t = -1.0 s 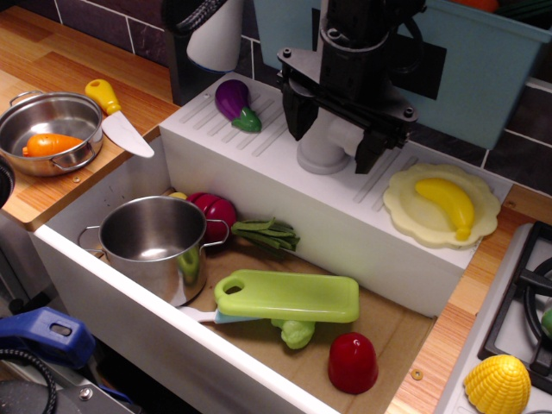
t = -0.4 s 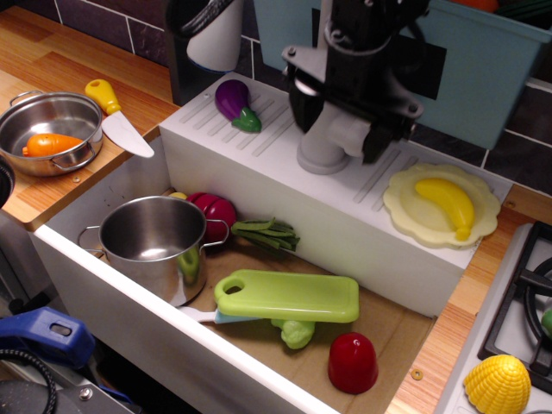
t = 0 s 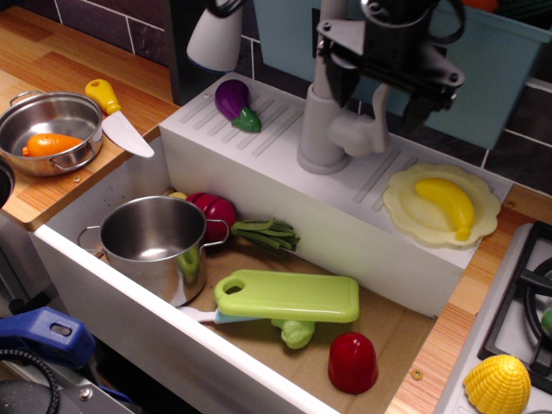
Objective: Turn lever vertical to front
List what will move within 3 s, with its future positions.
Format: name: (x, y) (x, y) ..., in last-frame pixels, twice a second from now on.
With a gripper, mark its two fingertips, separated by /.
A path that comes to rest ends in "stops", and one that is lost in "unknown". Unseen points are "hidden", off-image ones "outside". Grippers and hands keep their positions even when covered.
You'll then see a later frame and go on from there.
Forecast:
gray faucet lever: (367, 129) (367, 130) (367, 131) (366, 134) (364, 138) (362, 142) (361, 144)
black robot gripper: (342, 106)/(408, 132) (351, 108)/(398, 125) (360, 110)/(387, 119) (351, 137)/(377, 145) (330, 182)/(366, 193) (309, 227)/(356, 241) (296, 254)/(349, 270)

